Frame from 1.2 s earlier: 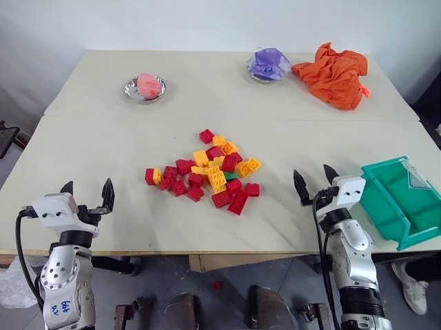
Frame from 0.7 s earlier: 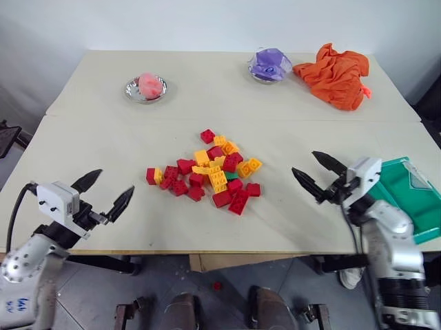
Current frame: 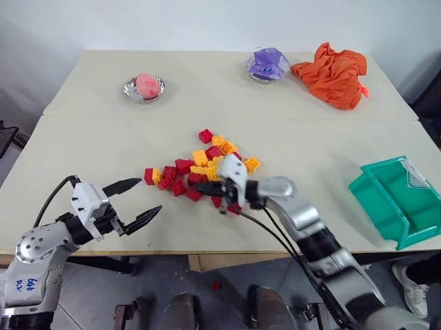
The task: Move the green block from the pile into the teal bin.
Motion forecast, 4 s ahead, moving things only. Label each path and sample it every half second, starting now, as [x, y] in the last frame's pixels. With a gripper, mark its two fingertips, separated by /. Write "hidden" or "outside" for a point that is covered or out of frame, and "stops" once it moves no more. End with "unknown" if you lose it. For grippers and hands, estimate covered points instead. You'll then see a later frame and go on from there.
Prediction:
green block: hidden hidden [259, 160] [259, 160] [261, 159] [264, 159] [294, 167] [343, 180] [393, 193]
yellow double block: [248, 167] [261, 158] [274, 152] [276, 153] [276, 150] [276, 148] [278, 148] [280, 149] [281, 149]
yellow square block: [229, 148] [234, 135] [239, 126] stops
long yellow block: [216, 177] hidden [201, 173] stops
red square block: [214, 153] [208, 149] stops
left gripper: [142, 179]/[162, 206] [141, 179]/[163, 204] [139, 181]/[161, 206] [141, 181]/[162, 207] [148, 178]/[169, 206] [164, 177]/[183, 207] [183, 175]/[198, 207] [200, 172]/[213, 205] [217, 168]/[228, 203]
right gripper: [195, 187]/[198, 184] [208, 167]/[209, 164] [249, 167]/[252, 161] [265, 176]/[277, 160] [250, 175]/[268, 157] [252, 167]/[268, 156] [285, 160]/[304, 150] [331, 155]/[360, 141] [377, 150]/[416, 132]

